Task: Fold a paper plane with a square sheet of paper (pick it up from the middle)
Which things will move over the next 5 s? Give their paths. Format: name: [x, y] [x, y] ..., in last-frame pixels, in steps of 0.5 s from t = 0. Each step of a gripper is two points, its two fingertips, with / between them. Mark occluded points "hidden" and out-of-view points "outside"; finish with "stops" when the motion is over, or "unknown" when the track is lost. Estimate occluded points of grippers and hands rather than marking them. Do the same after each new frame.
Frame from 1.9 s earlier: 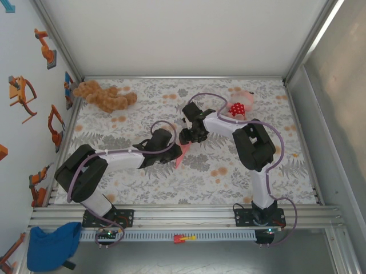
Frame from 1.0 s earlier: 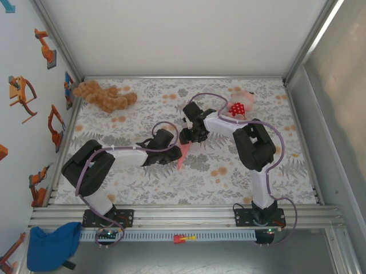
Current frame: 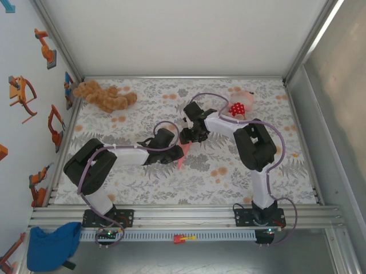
robot's right gripper: [184, 142]/[194, 141] [185, 142]/[196, 141] [188, 142]/[196, 141] [189, 142]/[196, 141] [190, 136]/[193, 136] [183, 145]/[185, 145] stops

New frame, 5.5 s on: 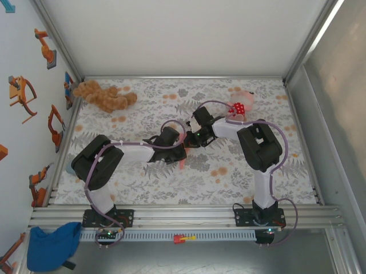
robot's left gripper: [186, 157]/[186, 157] [185, 163]/[185, 163] [185, 165]/[185, 165] [184, 167]/[185, 167] [183, 173]/[183, 173] [178, 159]/[178, 159] [181, 158]/[181, 158] stops

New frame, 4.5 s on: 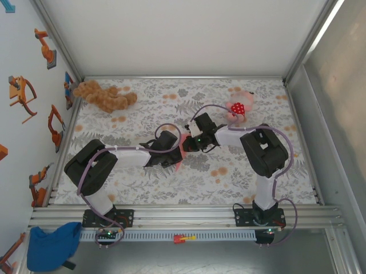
pink folded paper plane: [183, 150] [183, 150] [184, 151] [184, 151] [184, 151] [184, 151] [184, 151] [178, 147] [170, 143] [175, 148] [178, 147]
robot's left gripper: [181, 159]/[181, 159] [180, 160]/[181, 160] [179, 161]/[180, 161] [160, 146]/[170, 142] [135, 158]/[152, 150] [134, 160]/[151, 153] [134, 161]/[151, 154] [133, 162]/[150, 156] [129, 162]/[146, 153] [140, 160]/[155, 152] [165, 146]/[172, 142]
robot's right gripper: [183, 149]/[183, 149] [187, 143]/[187, 143] [198, 127]/[198, 127] [193, 124]/[202, 126] [179, 146]/[192, 146] [180, 148]/[191, 148] [184, 148]/[191, 148] [190, 146]/[190, 146] [174, 135]/[174, 135] [183, 142]/[183, 142] [183, 141]/[183, 141]

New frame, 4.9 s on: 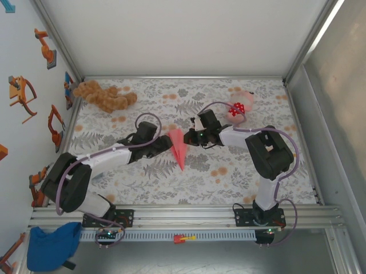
robot's left gripper: [161, 148]/[170, 144] [167, 147]/[170, 145] [168, 145]/[169, 145] [165, 146]/[165, 146] [161, 149]/[165, 148] [172, 154]/[179, 151] [174, 156]/[183, 152] [177, 154]/[187, 151] [178, 154]/[184, 152] [179, 155]/[183, 153] [178, 152]/[179, 152]
robot's right gripper: [183, 141]/[183, 141] [183, 141]/[184, 141] [185, 139]/[185, 139] [185, 140]/[185, 140] [185, 141]/[185, 141] [184, 141]/[184, 141] [184, 141]/[184, 141] [184, 141]/[184, 141] [184, 141]/[184, 141] [184, 142]/[185, 142] [190, 132]/[197, 134]

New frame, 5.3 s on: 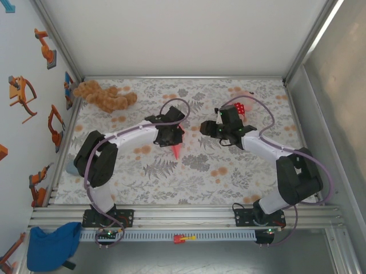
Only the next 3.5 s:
pink folded paper plane: [177, 138] [173, 134] [173, 131] [174, 127] [172, 124] stops
robot's left gripper: [175, 141]/[176, 141] [171, 135]/[173, 135] [169, 136]/[175, 136] [168, 129]/[177, 129] [167, 121]/[178, 120] [129, 123]/[150, 119] [91, 144]/[111, 136] [94, 139]/[114, 136]
robot's right gripper: [202, 128]/[210, 130] [207, 129]/[215, 131] [207, 129]/[215, 131] [207, 130]/[215, 132] [211, 127]/[220, 129] [235, 109]/[257, 113] [261, 128]/[283, 136] [257, 130]/[277, 136]

